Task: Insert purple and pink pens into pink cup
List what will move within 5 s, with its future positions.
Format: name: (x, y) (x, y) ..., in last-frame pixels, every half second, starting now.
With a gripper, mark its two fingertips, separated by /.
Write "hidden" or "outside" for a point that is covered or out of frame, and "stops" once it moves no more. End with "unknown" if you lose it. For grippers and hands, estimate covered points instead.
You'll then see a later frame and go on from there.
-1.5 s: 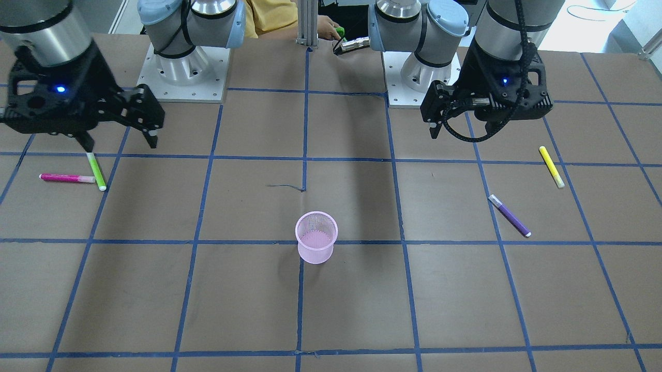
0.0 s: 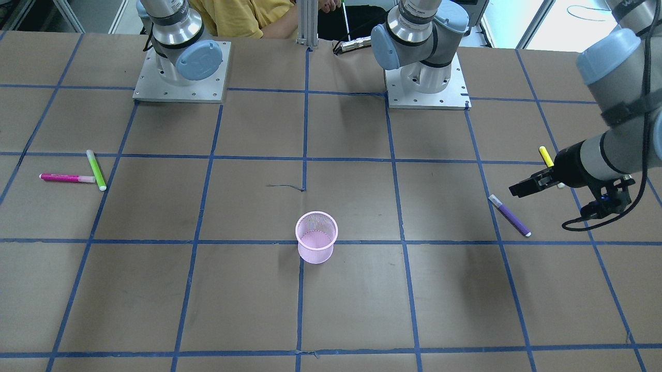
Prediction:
pink pen: (67, 178) (67, 178) (67, 178) (67, 178) (68, 178) (45, 176) (55, 174) (112, 174) (185, 184) (269, 201) (302, 214)
purple pen: (509, 215) (509, 215) (509, 215) (509, 215) (509, 215) (509, 215) (509, 215) (509, 215) (514, 215) (522, 215) (524, 211)
robot's left gripper: (543, 177)/(513, 192) (545, 207)/(522, 224) (536, 210)/(514, 227) (531, 215)/(510, 232) (530, 215)/(509, 231) (528, 216)/(510, 231) (526, 218)/(510, 230) (524, 220)/(511, 231) (523, 225)/(516, 231) (532, 227)/(528, 230) (543, 227)/(537, 230)
robot's right gripper: outside (39, 166)/(21, 195) (56, 165)/(42, 191) (64, 166)/(53, 189) (62, 174)/(57, 183) (43, 175)/(40, 180) outside (61, 156)/(56, 163) (188, 172)/(184, 179) (275, 185)/(272, 191) (297, 205)/(295, 212)

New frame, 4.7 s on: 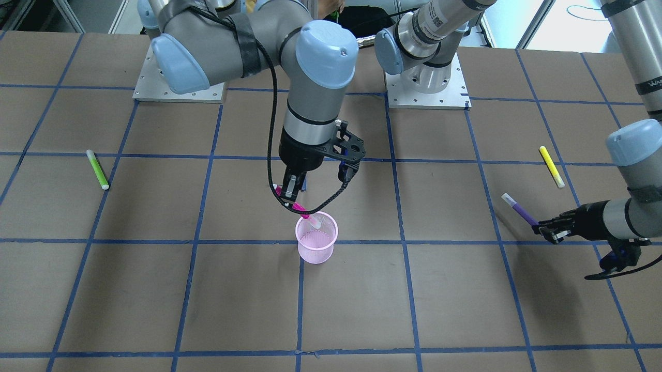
pink pen: (297, 207) (305, 218) (313, 230) (319, 238) stops
purple pen: (524, 215) (524, 209) (524, 204) (511, 200) (461, 202) (396, 214) (335, 228) (319, 224) (319, 226) (319, 237) (320, 241)
robot's left gripper: (537, 227)/(533, 230) (544, 226)/(539, 229) (541, 219)/(535, 222) (533, 211)/(527, 213) (484, 208)/(476, 211) (403, 231)/(395, 234) (349, 242)/(340, 244) (333, 238)/(325, 240) (332, 237)/(324, 239) (341, 238)/(320, 243) (373, 237)/(330, 248)
robot's right gripper: (290, 196)/(287, 203) (295, 205)/(292, 211) (293, 198)/(290, 205) (263, 192)/(243, 222) (159, 157)/(114, 183) (115, 120)/(61, 135) (144, 121)/(88, 122) (163, 124)/(107, 124) stops

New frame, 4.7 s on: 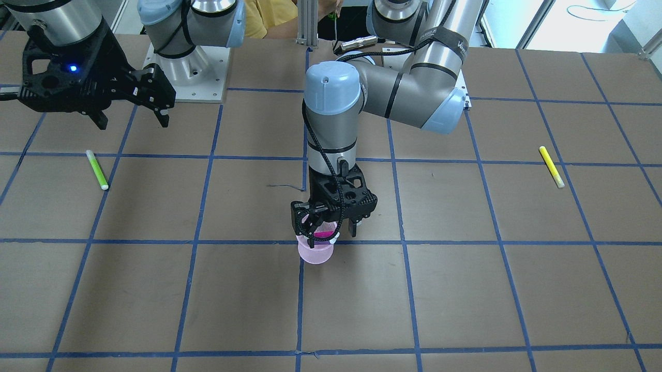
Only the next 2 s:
robot's left gripper: (350, 236)/(315, 245) (394, 234)/(351, 245) (478, 186)/(430, 192) (486, 141)/(437, 139) (491, 139)/(441, 134)

